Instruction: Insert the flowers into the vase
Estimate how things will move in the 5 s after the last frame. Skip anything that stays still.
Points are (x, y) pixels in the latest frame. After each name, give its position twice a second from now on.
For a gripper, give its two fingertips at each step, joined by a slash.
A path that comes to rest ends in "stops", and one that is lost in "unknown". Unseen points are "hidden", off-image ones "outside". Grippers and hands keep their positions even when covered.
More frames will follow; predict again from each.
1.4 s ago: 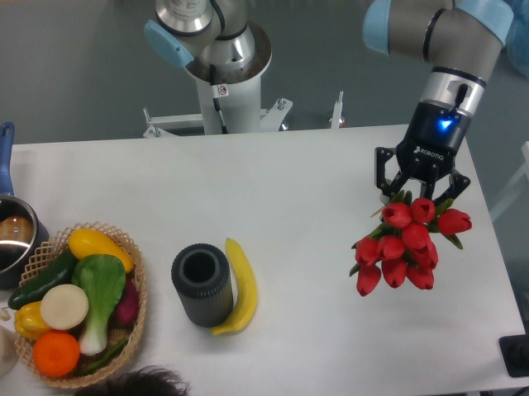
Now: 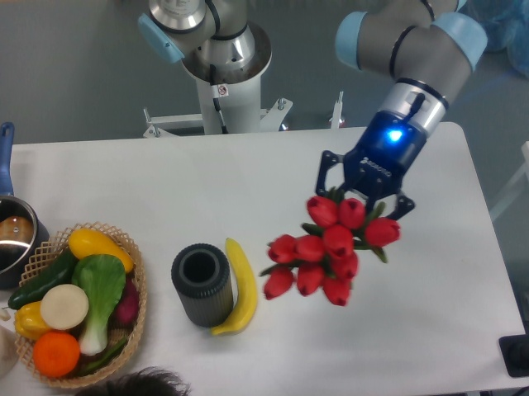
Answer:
red tulip bouquet: (329, 246) (266, 194) (207, 158) (173, 161) (169, 168) (171, 181) (169, 192) (167, 205) (169, 220) (177, 233) (185, 246)
gripper: (340, 250)/(312, 232) (280, 221)/(254, 199) (225, 193)/(202, 170) (186, 209)/(169, 185) (185, 210)/(168, 185) (186, 224)/(169, 198) (185, 229)/(168, 203) (178, 239)/(162, 213) (180, 248)/(165, 222) (188, 260)/(172, 234) (196, 270)/(181, 244)

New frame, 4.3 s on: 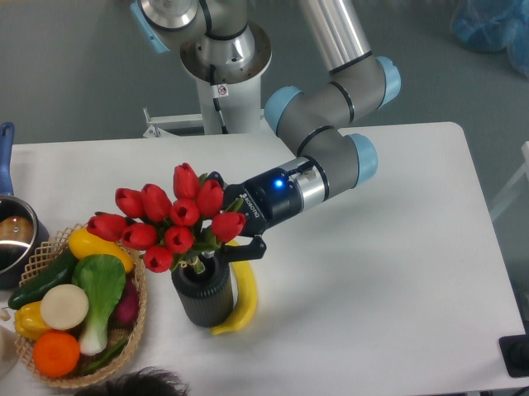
red tulip bouquet: (174, 229) (183, 243) (187, 250) (190, 256) (195, 260) (208, 259) (222, 258) (215, 260) (208, 262) (201, 258) (192, 249)
dark ribbed vase: (203, 285) (204, 285) (205, 286) (206, 286) (208, 287) (216, 289) (223, 291) (223, 291) (222, 290) (219, 285) (212, 278)
yellow banana: (243, 289) (243, 289) (243, 289) (243, 289) (244, 290) (250, 293) (255, 297) stops
gripper: (184, 256)/(169, 230) (194, 265)/(178, 239) (200, 273)/(185, 248) (200, 277)/(185, 252) (204, 280)/(186, 252) (220, 282)/(193, 242) (245, 269)/(210, 226) (240, 266)/(205, 223) (241, 277)/(207, 233) (281, 261)/(243, 224) (358, 222)/(314, 198)

